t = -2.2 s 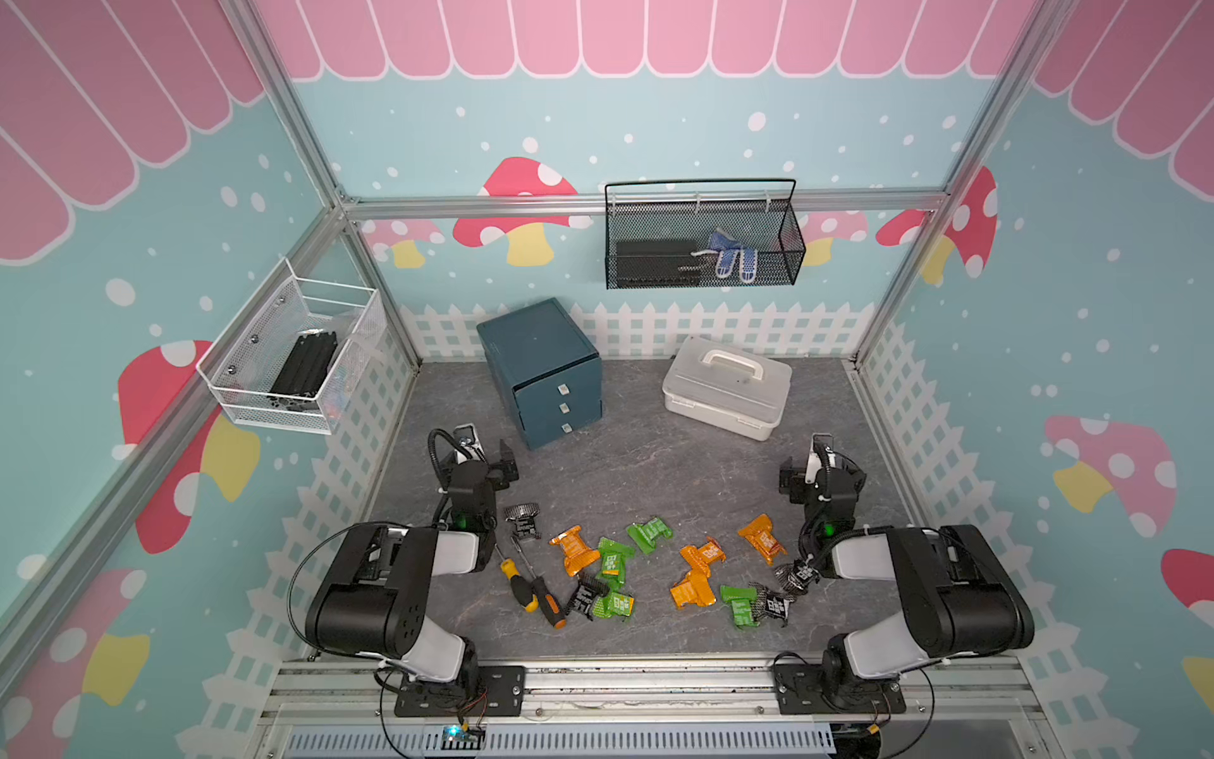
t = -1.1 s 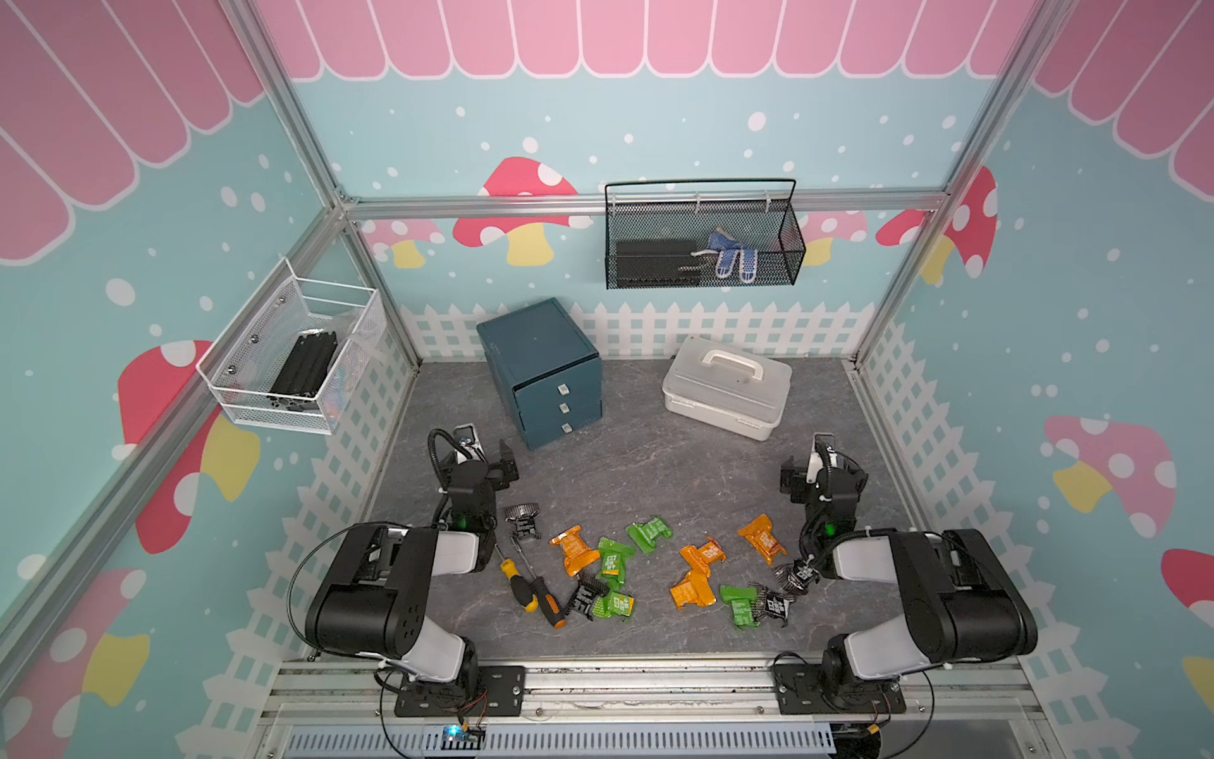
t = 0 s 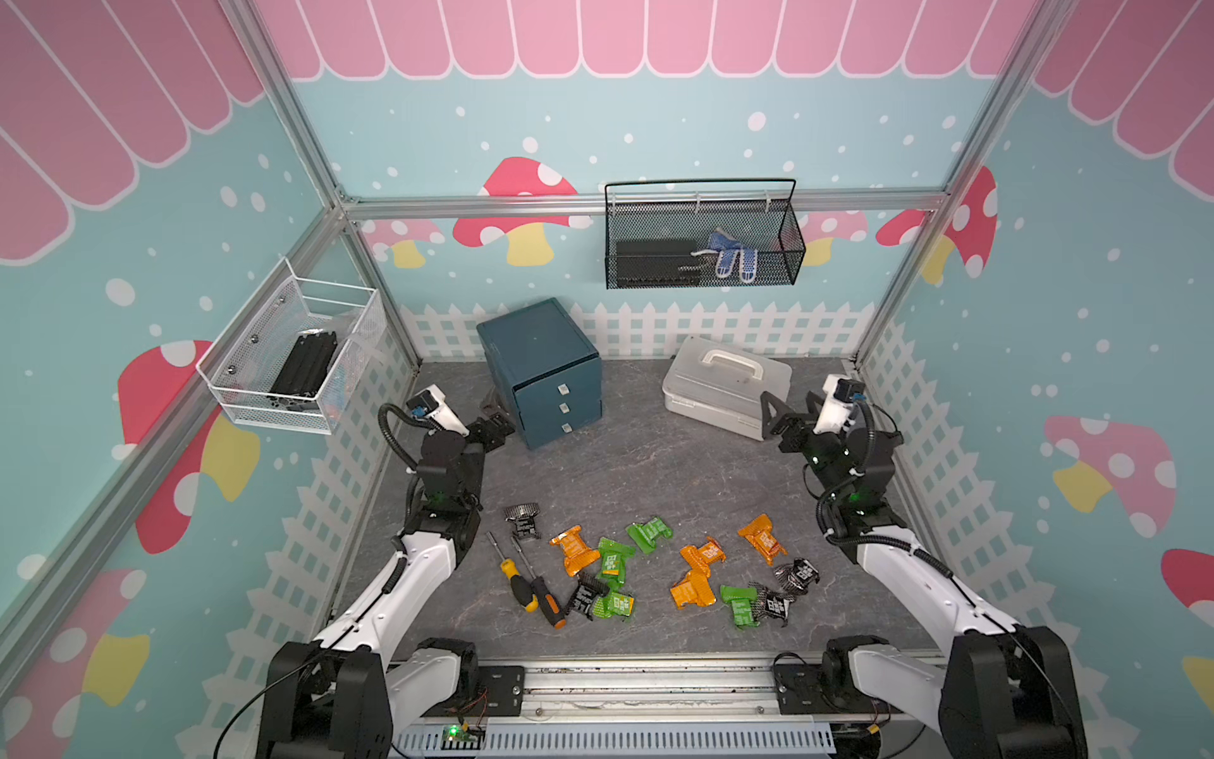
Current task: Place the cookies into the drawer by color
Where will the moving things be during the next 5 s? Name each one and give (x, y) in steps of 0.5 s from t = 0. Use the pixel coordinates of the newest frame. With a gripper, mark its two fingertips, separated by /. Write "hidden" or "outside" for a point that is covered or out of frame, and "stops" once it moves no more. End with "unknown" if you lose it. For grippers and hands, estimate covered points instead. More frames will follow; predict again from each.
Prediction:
teal drawer cabinet: (543, 372) (543, 372) (543, 372) (543, 372) (556, 378) (581, 390) (596, 404) (601, 407) (601, 404) (604, 400) (605, 393)
teal drawer with pull tab: (544, 364) (544, 364) (544, 364) (544, 364) (558, 372) (583, 386) (596, 404) (601, 407) (601, 404) (604, 399) (604, 389)
robot's left gripper: (455, 412)/(497, 391) (472, 367)/(505, 346) (481, 368)/(510, 350) (496, 363)/(521, 349) (508, 368)/(530, 355) (534, 381)/(559, 370) (546, 387)/(571, 378) (553, 388)/(578, 380) (551, 388)/(577, 380) (543, 382)/(562, 376) (554, 372)/(570, 367)
robot's right gripper: (765, 394)/(807, 396) (658, 352)/(694, 344) (590, 344)/(617, 333) (574, 354)/(592, 346) (585, 358)/(599, 351) (614, 381)/(630, 374) (627, 413)/(644, 402) (630, 421)/(651, 406) (633, 415)/(652, 402) stops

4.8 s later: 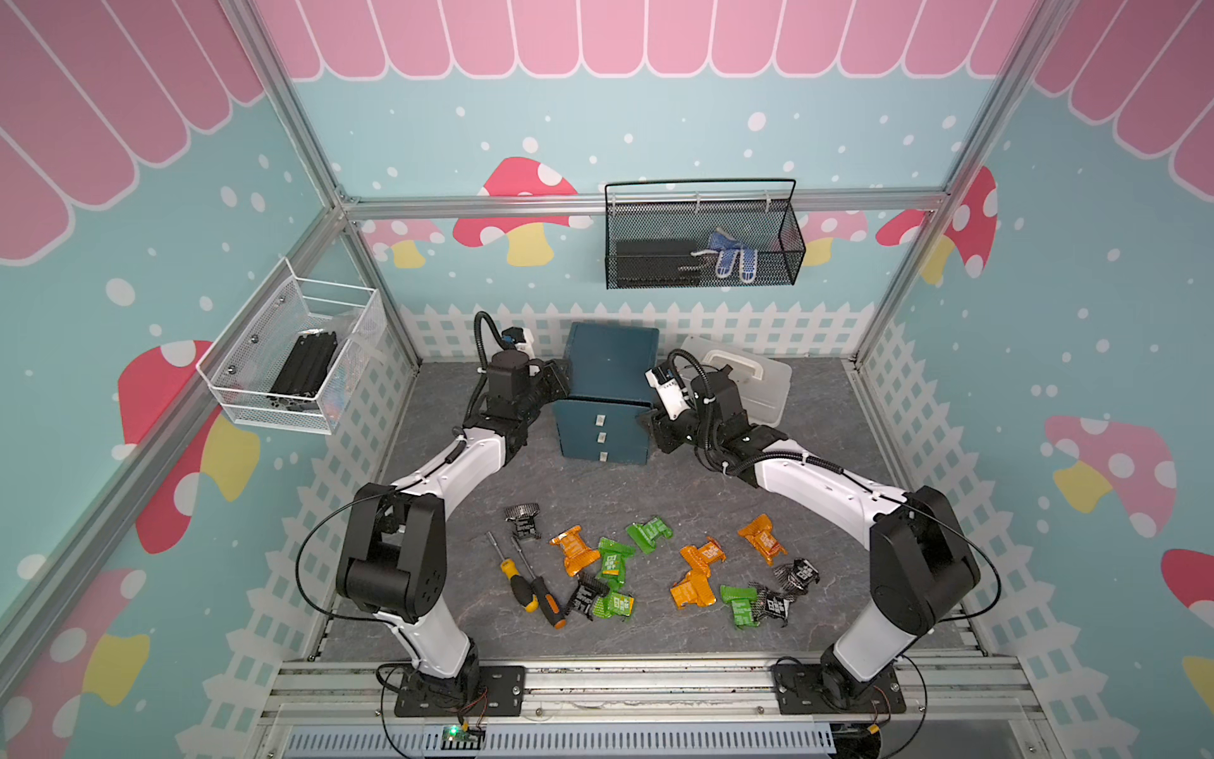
teal drawer with pull tab: (607, 391) (599, 387) (599, 379) (599, 379) (599, 379) (600, 379) (601, 380) (601, 397) (601, 411) (601, 426) (601, 427)
robot's left gripper: (554, 369)/(571, 363) (548, 382)/(573, 373) (550, 375)/(577, 365) (531, 395)/(556, 378) (583, 437)/(593, 420) (597, 413)/(601, 404) (601, 401)/(602, 400) (599, 426)/(599, 425) (598, 452)/(598, 452) (595, 463)/(597, 461) (585, 468)/(604, 457)
robot's right gripper: (637, 418)/(653, 408) (638, 408)/(652, 401) (651, 389)/(677, 378) (640, 362)/(667, 355) (628, 365)/(651, 360) stops

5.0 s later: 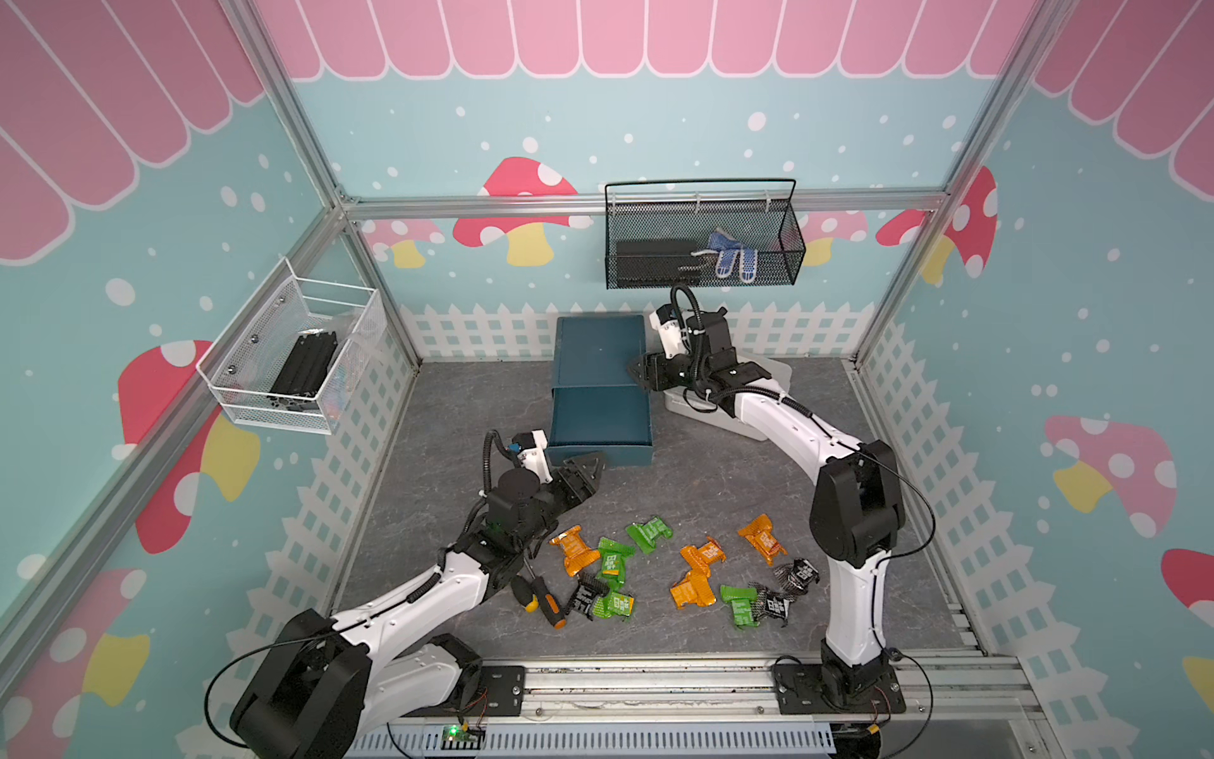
robot's left gripper: (583, 469)/(604, 457) (551, 479)/(588, 466) (517, 505)/(559, 490) (507, 528)/(553, 516) (506, 524)/(551, 513) (511, 526)/(546, 517) (520, 524)/(540, 518) (514, 524)/(530, 519) (492, 467)/(508, 461) (543, 423)/(560, 420) (579, 406)/(595, 406)
robot's right gripper: (627, 367)/(651, 361) (626, 359)/(653, 353) (657, 376)/(686, 368) (670, 462)/(695, 454) (665, 471)/(688, 460) (656, 481)/(679, 468) (655, 484)/(677, 469) (655, 484)/(678, 470) (651, 474)/(674, 459) (620, 430)/(643, 418) (621, 422)/(648, 411)

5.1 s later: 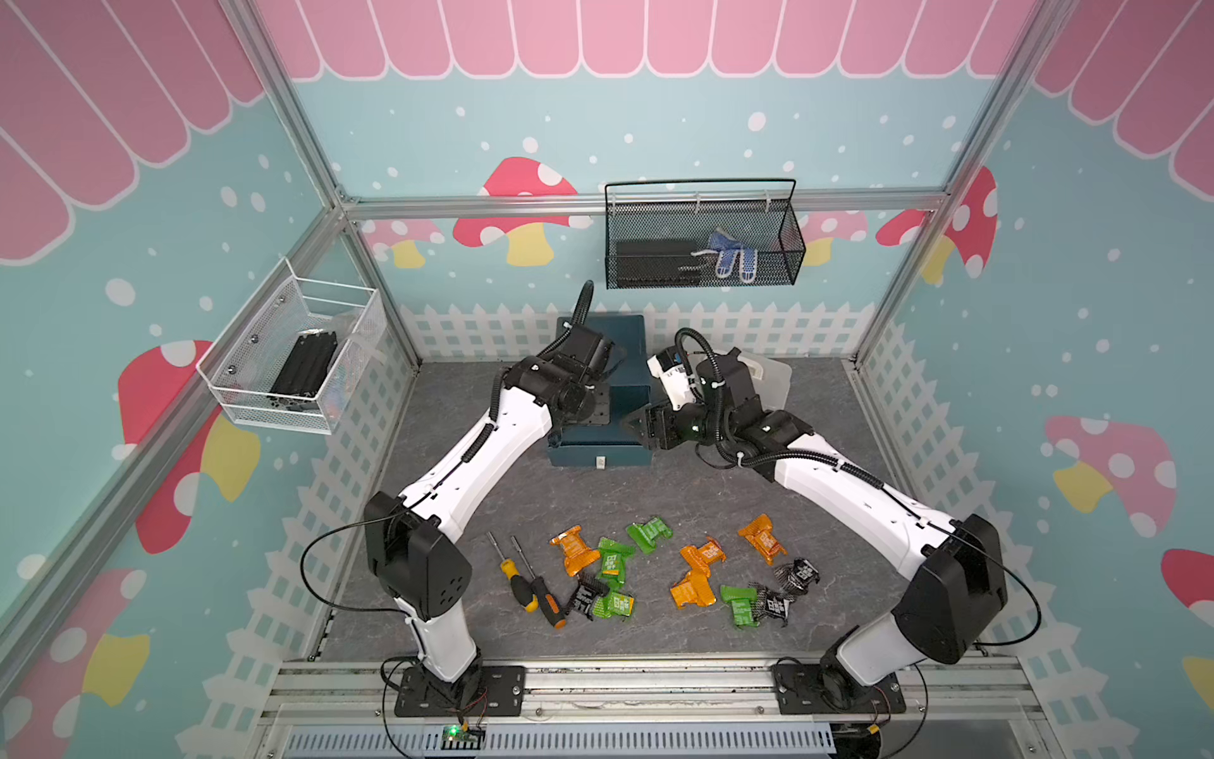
robot's left gripper: (579, 409)/(596, 409) (575, 416)/(593, 417) (568, 417)/(590, 419) (562, 415)/(595, 418) (557, 406)/(596, 408) (558, 421)/(600, 425) (552, 448)/(593, 455) (560, 465)/(598, 475) stops
robot's right gripper: (623, 421)/(650, 410) (629, 427)/(657, 416) (645, 431)/(673, 419) (660, 444)/(691, 432) (676, 465)/(708, 454) (747, 499)/(790, 502) (777, 550)/(827, 565) (763, 559)/(807, 577) (763, 565)/(811, 584) (771, 567)/(809, 579) (777, 557)/(799, 563)

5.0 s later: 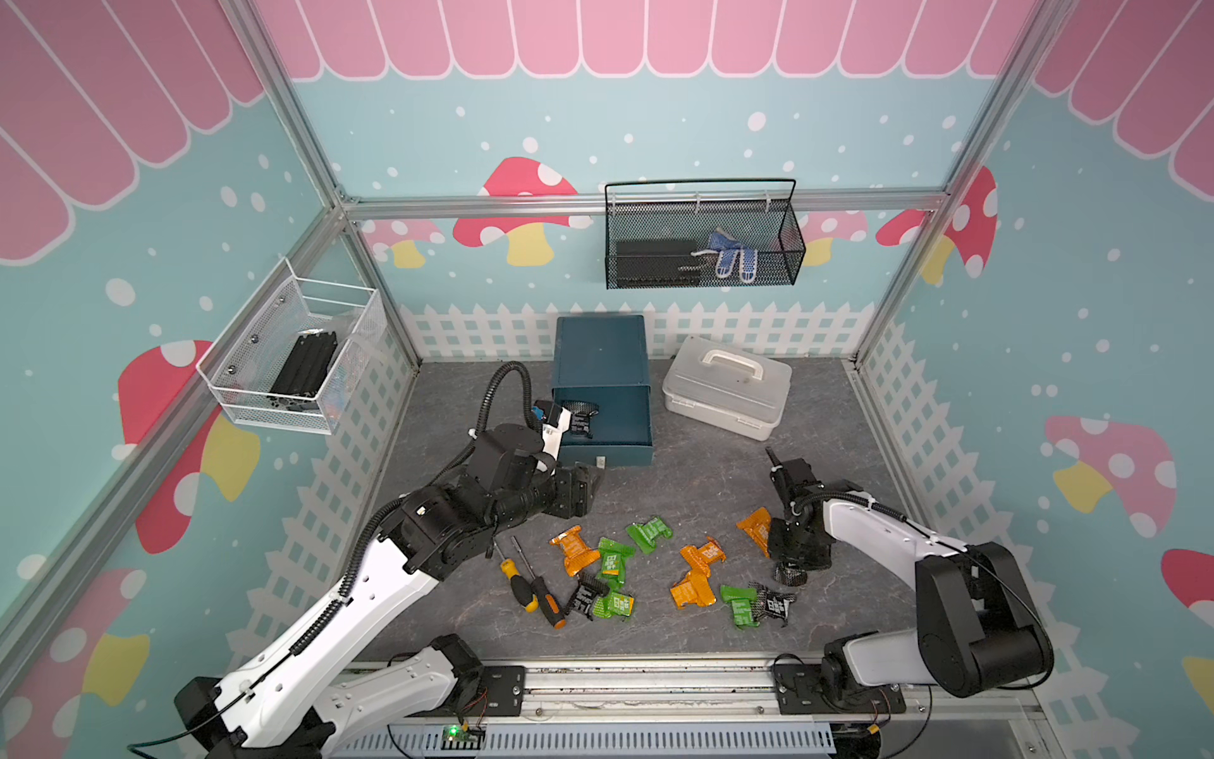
black cookie packet: (795, 571) (793, 560) (734, 465) (656, 429) (630, 425) stops
robot's left gripper: (563, 465)/(602, 475) (566, 461)/(605, 470) (575, 460)/(612, 467) (563, 474)/(602, 477) (563, 483)/(601, 485) (565, 481)/(604, 483) (560, 513)/(598, 517) (559, 561)/(598, 572) (565, 576)/(602, 590) (565, 585)/(602, 602) (573, 585)/(600, 596)
robot's right gripper: (777, 557)/(799, 563) (781, 546)/(797, 550) (732, 448)/(748, 448) (636, 406)/(651, 404) (617, 413)/(633, 410) (610, 422)/(629, 419) (603, 423)/(631, 419) (604, 421)/(633, 413) (644, 460)/(672, 450) (686, 478)/(715, 469) (716, 484)/(746, 477)

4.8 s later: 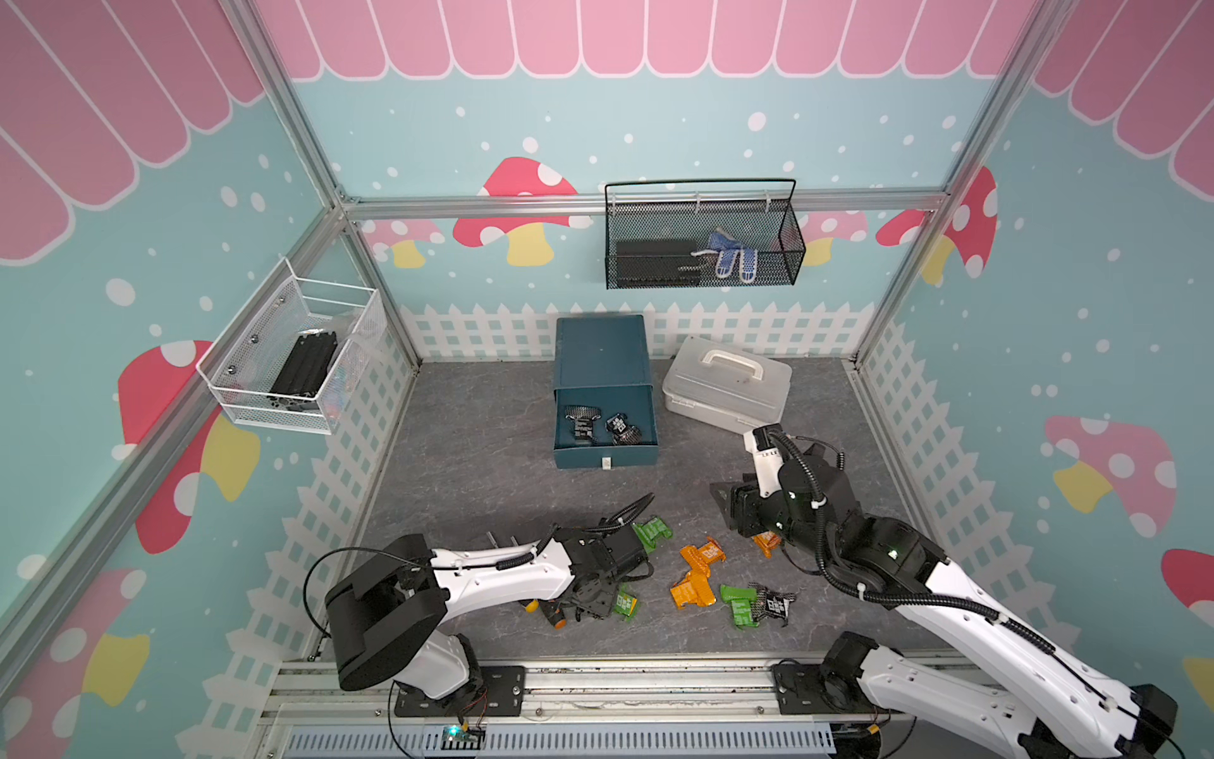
black cookie packet: (586, 596) (586, 596) (590, 593) (591, 589) (592, 586) (592, 586) (592, 586) (592, 586) (591, 585) (595, 559) (607, 495)
robot's left gripper: (572, 584)/(604, 597) (576, 587)/(593, 594) (580, 575)/(594, 581) (577, 567)/(590, 571) (571, 551)/(604, 561) (562, 560)/(600, 563) (572, 575)/(608, 578) (573, 583)/(606, 586) (572, 583)/(602, 587) (580, 573)/(600, 576) (586, 462)/(609, 463)
robot's right gripper: (711, 486)/(742, 479) (710, 492)/(741, 484) (702, 500)/(732, 492) (697, 503)/(725, 494) (703, 507)/(731, 497) (704, 509)/(732, 499) (704, 509)/(731, 499) (706, 509)/(734, 498) (705, 510)/(733, 499) (701, 516)/(729, 505) (670, 508)/(699, 497)

